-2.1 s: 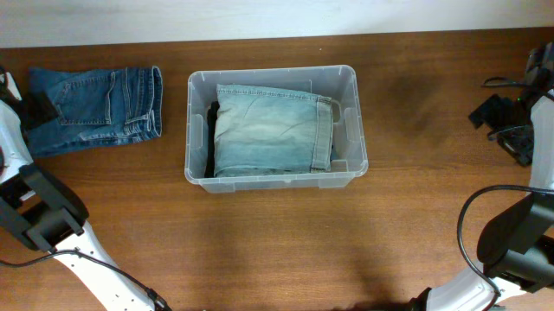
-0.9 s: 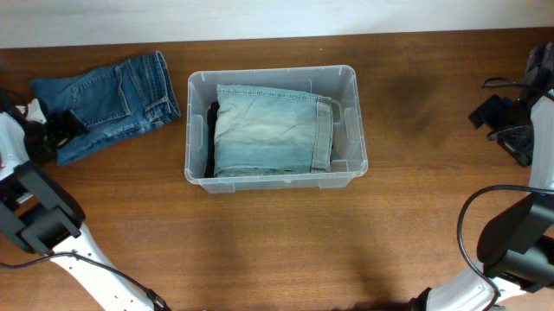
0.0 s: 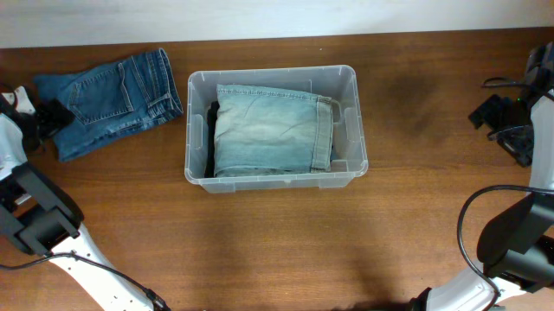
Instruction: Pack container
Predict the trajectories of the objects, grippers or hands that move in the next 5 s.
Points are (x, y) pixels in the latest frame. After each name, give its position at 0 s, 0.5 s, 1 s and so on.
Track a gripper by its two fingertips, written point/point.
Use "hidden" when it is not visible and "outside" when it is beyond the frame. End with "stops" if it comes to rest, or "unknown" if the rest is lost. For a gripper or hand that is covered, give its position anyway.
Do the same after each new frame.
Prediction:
folded dark blue jeans: (109, 103) (109, 103) (109, 103) (109, 103) (109, 103) (110, 101) (75, 74) (148, 73) (248, 77) (316, 82) (326, 91)
robot's left gripper: (45, 134)/(72, 113) (38, 125)/(65, 105) (49, 124)/(76, 105) (54, 131)/(81, 112) (59, 128)/(78, 114) (68, 122)/(69, 121) (53, 65)/(55, 63) outside (254, 25)/(257, 27) (328, 46)/(331, 47) (332, 55)/(334, 56)

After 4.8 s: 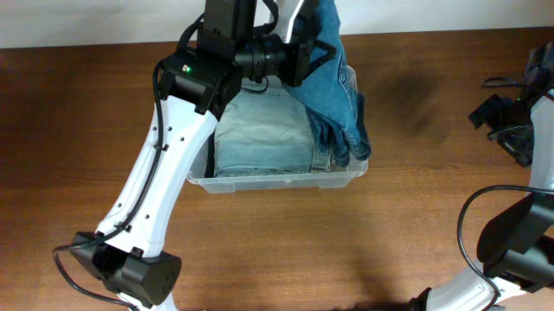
folded dark blue jeans: (328, 86) (322, 97) (300, 110) (278, 124) (271, 129) (270, 131) stops
robot's left gripper: (331, 51)/(334, 53) (329, 72)/(331, 72) (281, 81)/(299, 84) (205, 83)/(247, 83) (222, 73)/(225, 73) (236, 115)/(236, 115) (234, 116)/(234, 116) (225, 109)/(225, 109) (225, 119)/(225, 119) (218, 119)/(218, 119) (227, 135)/(227, 135)

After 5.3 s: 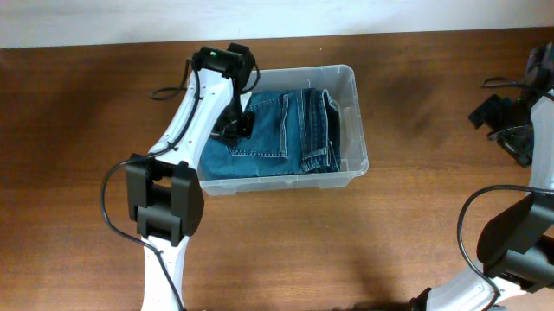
robot's left gripper: (234, 145)/(234, 145) (254, 95)/(254, 95) (308, 124)/(308, 124) (322, 120)/(322, 120) (317, 107)/(317, 107) (315, 106)/(315, 106) (303, 133)/(303, 133) (322, 148)/(322, 148) (327, 105)/(327, 105) (323, 108)/(323, 108) (313, 105)/(313, 105)

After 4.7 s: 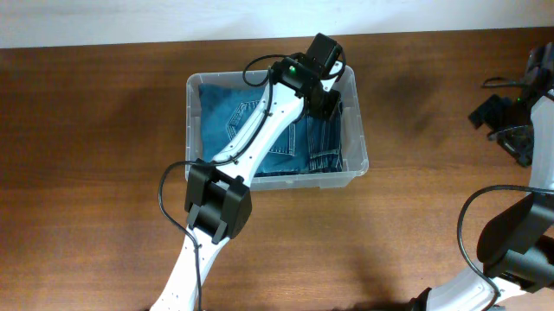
robot's left gripper: (324, 107)/(324, 107) (295, 99)/(295, 99) (295, 110)/(298, 111) (265, 89)/(301, 103) (163, 109)/(222, 120) (100, 170)/(166, 162) (169, 192)/(218, 190) (175, 190)/(224, 197) (168, 190)/(216, 197) (141, 193)/(190, 194) (144, 199)/(191, 200)

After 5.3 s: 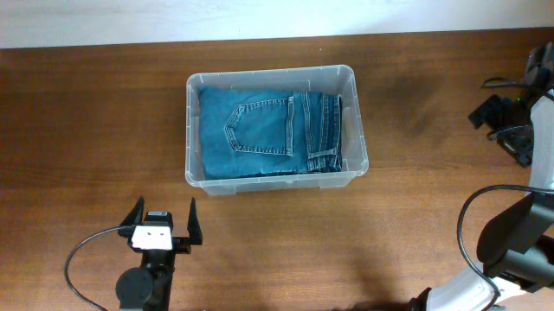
robot's right gripper: (482, 126)/(518, 156) (482, 126)/(518, 156) (482, 126)/(518, 156) (466, 110)/(505, 139) (411, 120)/(459, 141) (407, 163)/(453, 176) (397, 181)/(442, 187) (398, 180)/(446, 183) (397, 180)/(443, 182) (394, 184)/(440, 185) (394, 184)/(441, 185)

